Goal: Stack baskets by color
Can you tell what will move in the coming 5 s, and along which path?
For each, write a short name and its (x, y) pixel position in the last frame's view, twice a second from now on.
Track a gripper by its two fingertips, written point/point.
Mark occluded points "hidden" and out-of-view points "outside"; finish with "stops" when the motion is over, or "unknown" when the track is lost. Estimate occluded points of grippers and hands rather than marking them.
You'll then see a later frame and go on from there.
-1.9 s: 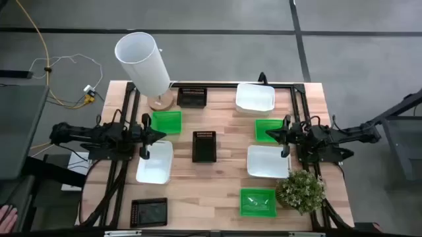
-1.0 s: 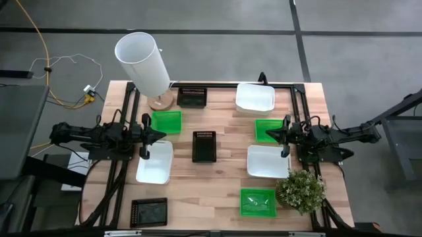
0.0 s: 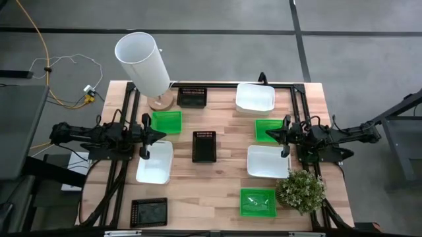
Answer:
robot's left gripper: (166, 135)/(166, 135) (166, 135)/(166, 135) (166, 135)/(166, 135) (166, 135)/(166, 135) (166, 135)/(166, 135) (161, 123)/(161, 126) (173, 119)/(173, 129) (179, 115)/(182, 124) (181, 123)/(181, 131) (183, 119)/(185, 126) (184, 112)/(186, 120)

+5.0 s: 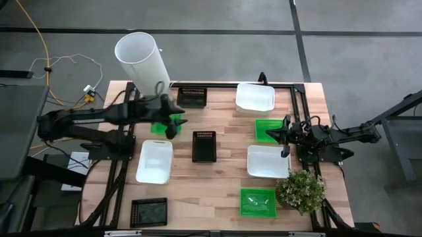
robot's left gripper: (184, 112)/(186, 120) (171, 119)/(171, 129) (166, 132)/(165, 140) (165, 139)/(164, 141) (165, 138)/(165, 138) (165, 136)/(165, 136) stops
robot's right gripper: (265, 132)/(265, 132) (265, 131)/(265, 131) (268, 128)/(268, 128) (267, 129)/(267, 129) (267, 130)/(267, 130) (279, 112)/(279, 112) (273, 108)/(275, 103) (275, 114)/(282, 107) (284, 128)/(294, 123) (280, 127)/(290, 124) (281, 131)/(288, 129)

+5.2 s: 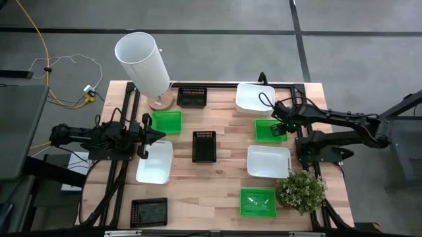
green plastic basket: (270, 130) (261, 130) (253, 129) (243, 131) (232, 141) (227, 149) (226, 148) (215, 132) (186, 120) (172, 120) (171, 122)
robot's right gripper: (282, 131)/(288, 130) (282, 126)/(282, 126) (279, 116)/(279, 116) (248, 117)/(248, 117) (236, 128)/(236, 128) (233, 131)/(233, 131) (233, 131)/(233, 131) (227, 119)/(227, 119) (199, 105)/(199, 105) (177, 117)/(177, 117) (181, 116)/(181, 116)

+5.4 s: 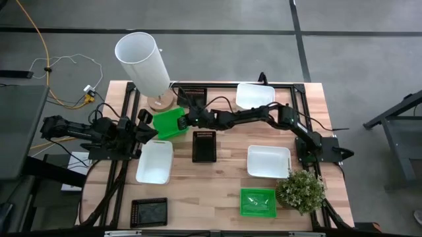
green plastic basket: (170, 123) (171, 123) (173, 124) (173, 124) (173, 124) (173, 124) (174, 124) (174, 124) (175, 124) (177, 124) (179, 125)
green plastic basket: (169, 123) (170, 124) (172, 124) (173, 125) (173, 125) (173, 125) (174, 125) (174, 125) (175, 125) (177, 125) (179, 125)
robot's right gripper: (182, 117)/(182, 117) (182, 116)/(182, 116) (183, 115)/(183, 115) (182, 115)/(186, 113) (187, 118)/(193, 113) (188, 121)/(194, 116) (190, 121)/(192, 119) (191, 119)/(191, 119) (191, 116)/(191, 116) (195, 118)/(195, 118) (195, 119)/(196, 118)

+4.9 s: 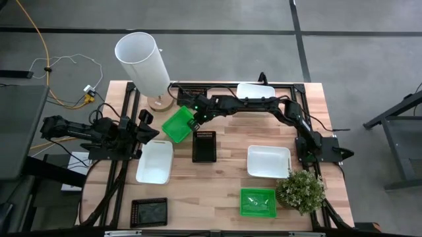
robot's left gripper: (159, 133)/(159, 133) (159, 133)/(159, 133) (164, 134)/(164, 134) (166, 131)/(166, 131) (170, 130)/(170, 130) stops
robot's right gripper: (195, 119)/(196, 119) (196, 116)/(201, 111) (213, 125)/(216, 117) (227, 123)/(230, 115) (235, 129)/(237, 120) (235, 132)/(236, 123) (232, 156)/(231, 146) (244, 191)/(243, 182) (247, 198)/(248, 189) (248, 196)/(249, 187) (249, 194)/(250, 188)

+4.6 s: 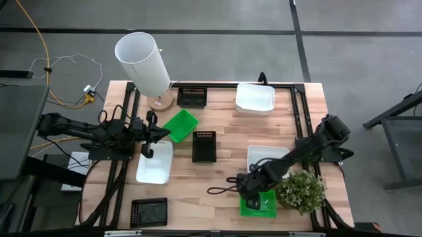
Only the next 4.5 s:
green plastic basket: (258, 202) (258, 202) (242, 186) (227, 169) (219, 145) (201, 127) (186, 119) (182, 123) stops
robot's right gripper: (248, 196)/(249, 187) (249, 192)/(249, 189) (244, 191)/(244, 191) (218, 162)/(218, 162) (217, 133)/(217, 133) (197, 115)/(197, 115) (179, 116)/(179, 116) (174, 124)/(174, 124) (176, 124)/(176, 124) (177, 122)/(176, 120)

